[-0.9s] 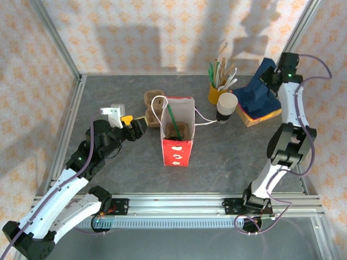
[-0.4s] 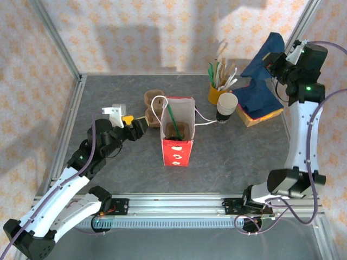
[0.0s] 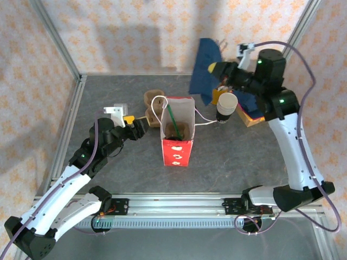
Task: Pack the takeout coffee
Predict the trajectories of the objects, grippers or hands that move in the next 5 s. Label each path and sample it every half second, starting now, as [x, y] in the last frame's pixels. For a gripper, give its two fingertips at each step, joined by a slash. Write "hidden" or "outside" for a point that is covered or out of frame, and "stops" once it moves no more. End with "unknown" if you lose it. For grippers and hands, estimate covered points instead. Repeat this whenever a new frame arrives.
navy blue napkin: [205, 71] [173, 101] [176, 116] [177, 121] stops
navy blue napkin: [257, 100] [257, 100] [257, 100] [257, 100] [257, 100] [257, 100] [256, 100] [255, 99] [244, 88] [207, 80] [177, 106]
robot's right gripper: [211, 68]/[211, 68] [175, 98]/[175, 98] [178, 120]/[178, 120] [175, 118]/[183, 119] [214, 77]/[227, 82] [261, 82]/[273, 92] [253, 89]/[263, 96] [254, 94]/[257, 96] [258, 75]/[258, 75] [201, 81]/[201, 81] [177, 104]/[177, 104]

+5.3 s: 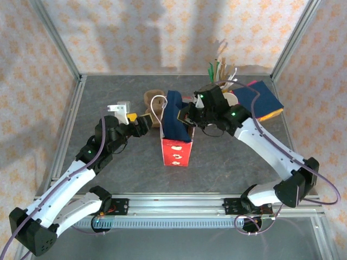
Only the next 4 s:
robot's left gripper: [136, 114]/[150, 115] [137, 116]/[151, 116] [136, 116]/[150, 116] [133, 111]/[147, 111] [132, 111]/[147, 110] [105, 106]/[125, 99] [80, 126]/[99, 116] [86, 126]/[105, 119] [94, 124]/[113, 119]
robot's right gripper: [179, 117]/[179, 117] [176, 123]/[179, 124] [173, 102]/[181, 104] [172, 103]/[175, 104] [169, 112]/[173, 113] [216, 77]/[232, 82] [251, 114]/[269, 125] [245, 120]/[263, 128] [239, 118]/[257, 124]

